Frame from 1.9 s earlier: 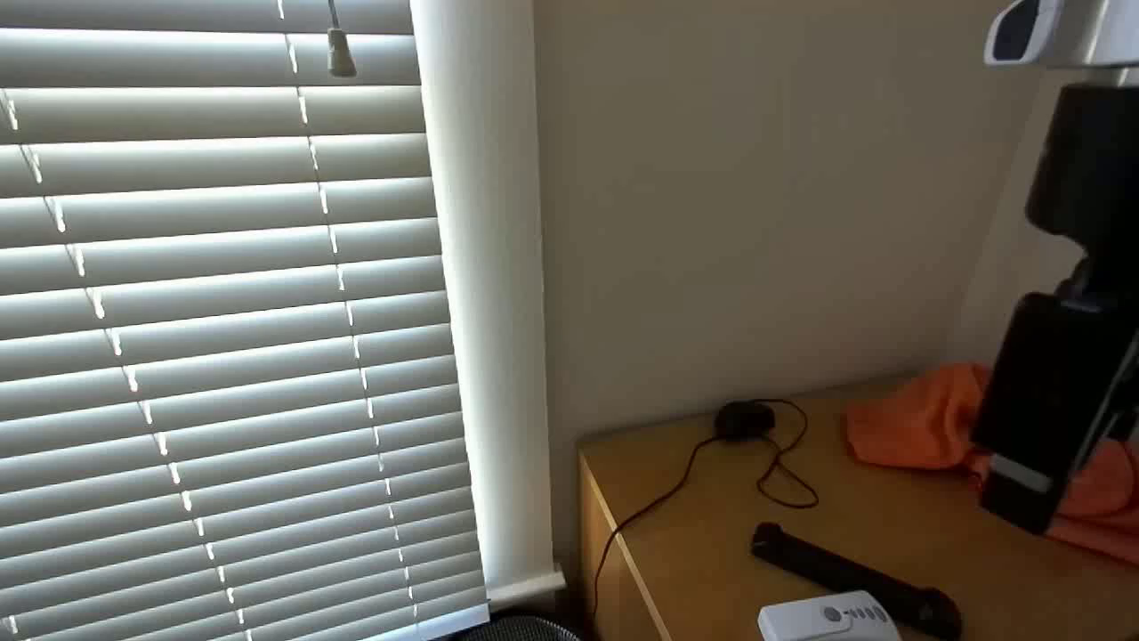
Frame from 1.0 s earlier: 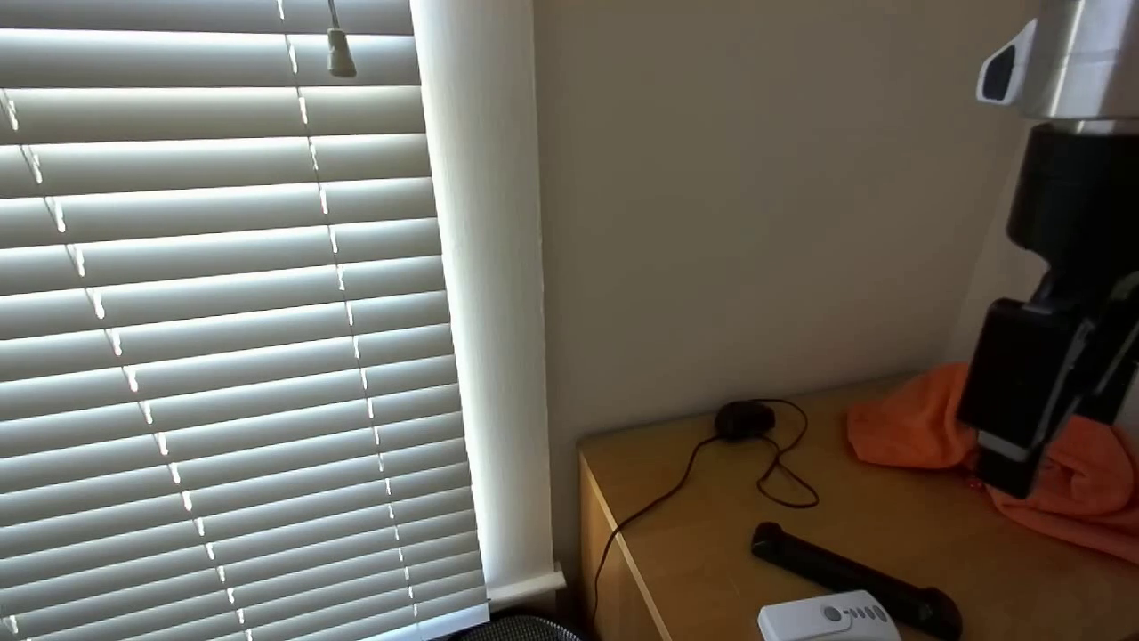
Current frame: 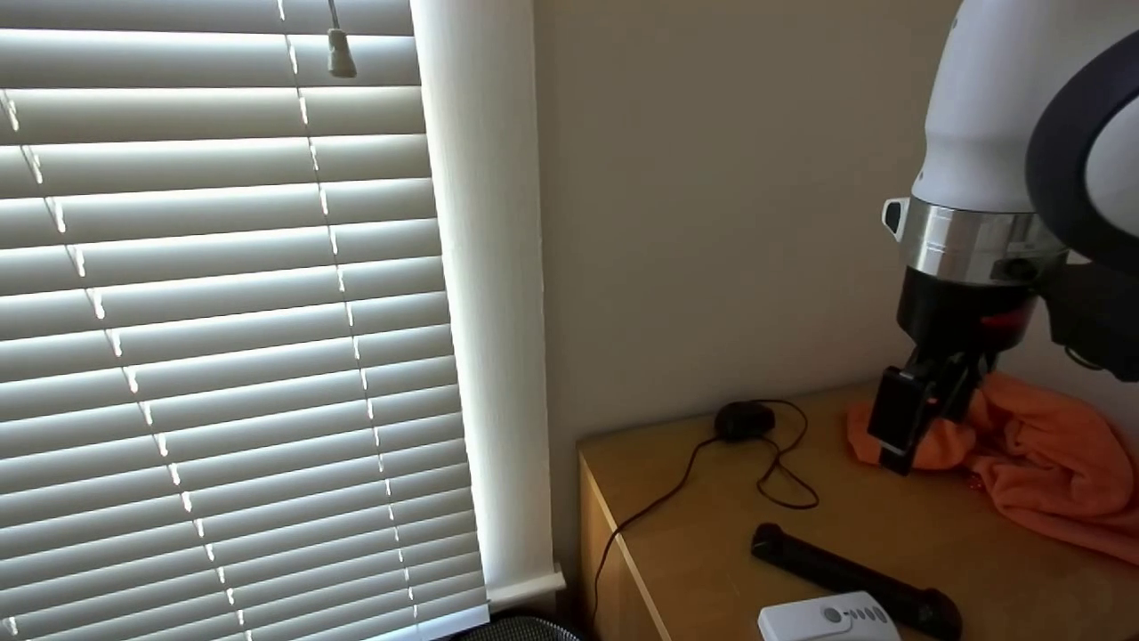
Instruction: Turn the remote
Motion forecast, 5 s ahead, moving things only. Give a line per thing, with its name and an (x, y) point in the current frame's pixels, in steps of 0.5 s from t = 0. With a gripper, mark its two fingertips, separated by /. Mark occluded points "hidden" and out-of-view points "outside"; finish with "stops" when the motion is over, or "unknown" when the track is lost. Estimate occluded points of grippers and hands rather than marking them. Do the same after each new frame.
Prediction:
gripper: (945, 416)/(896, 463) (900, 453)/(867, 501) (833, 473)/(807, 518) (814, 478)/(789, 521) (852, 494)/(821, 542) (827, 521)/(795, 571) (819, 516)/(789, 567) (805, 521)/(783, 561) (806, 518)/(779, 569) (800, 530)/(786, 558) (809, 523)/(798, 548)

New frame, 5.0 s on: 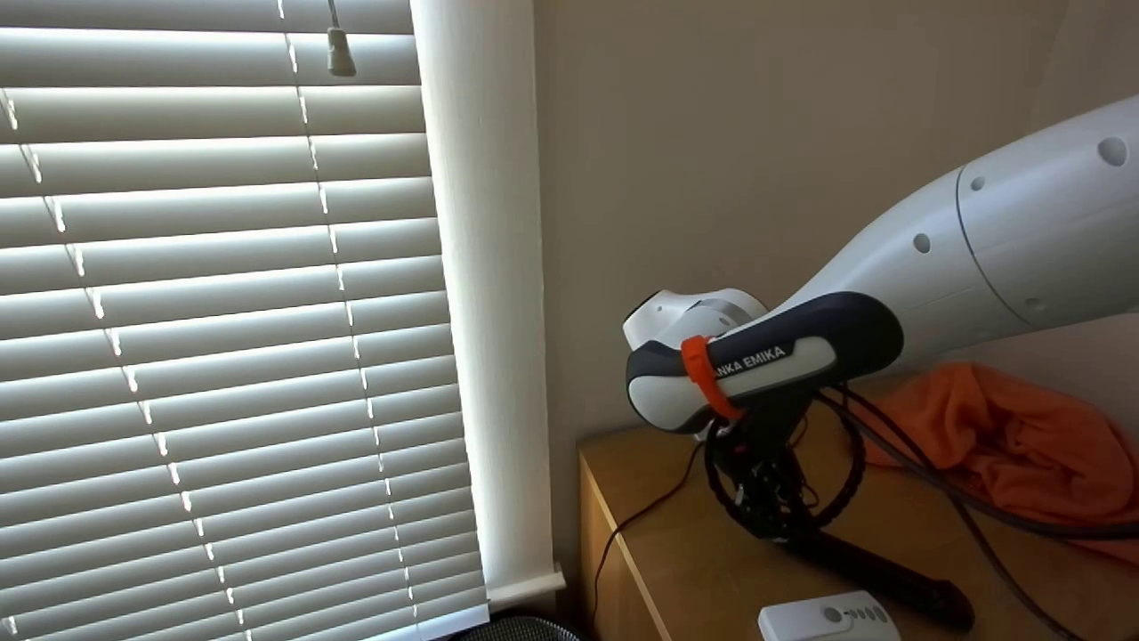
black remote control: (870, 570) (876, 573) (874, 573) (869, 553) (864, 532) (860, 513) (874, 514) (887, 512) (898, 478) (929, 470) (927, 470)
gripper: (809, 523)/(798, 548) (818, 507)/(800, 548) (816, 519)/(806, 547) (813, 513)/(804, 541) (805, 471)/(795, 497) (823, 454)/(808, 479) (850, 455)/(825, 477) (880, 448)/(843, 464) (906, 425)/(861, 434) (950, 422)/(899, 424) (955, 430)/(905, 423)

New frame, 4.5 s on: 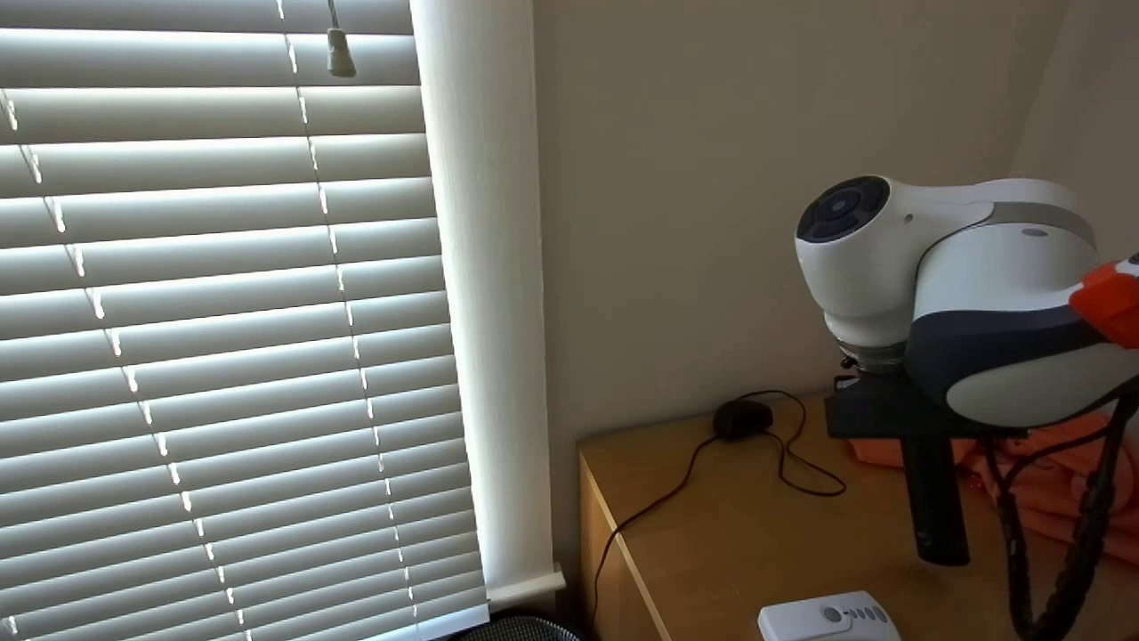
gripper: (946, 423)/(896, 424) (956, 429)/(906, 422) (948, 427)/(899, 420) (957, 414)/(911, 402) (954, 419)/(912, 407) (946, 418)/(906, 405) (935, 423)/(898, 409) (931, 432)/(895, 418) (895, 440)/(861, 425) (874, 459)/(841, 442) (879, 512)/(844, 494)

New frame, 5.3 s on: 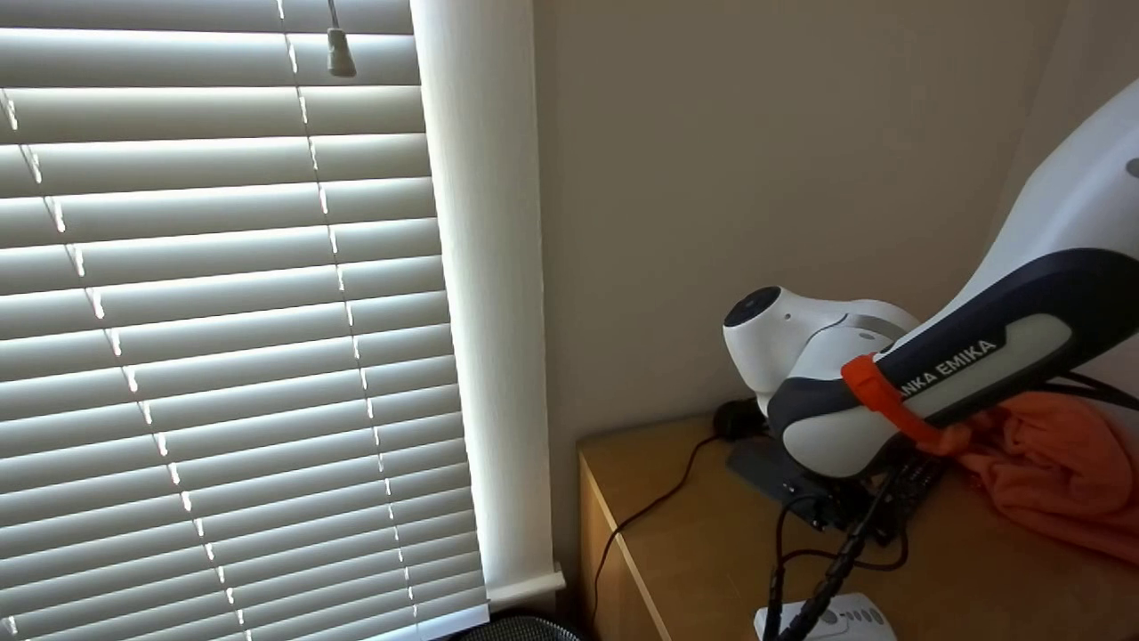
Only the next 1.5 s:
gripper: (885, 536)/(850, 516) (914, 528)/(855, 499) (956, 471)/(872, 453) (988, 452)/(896, 445)

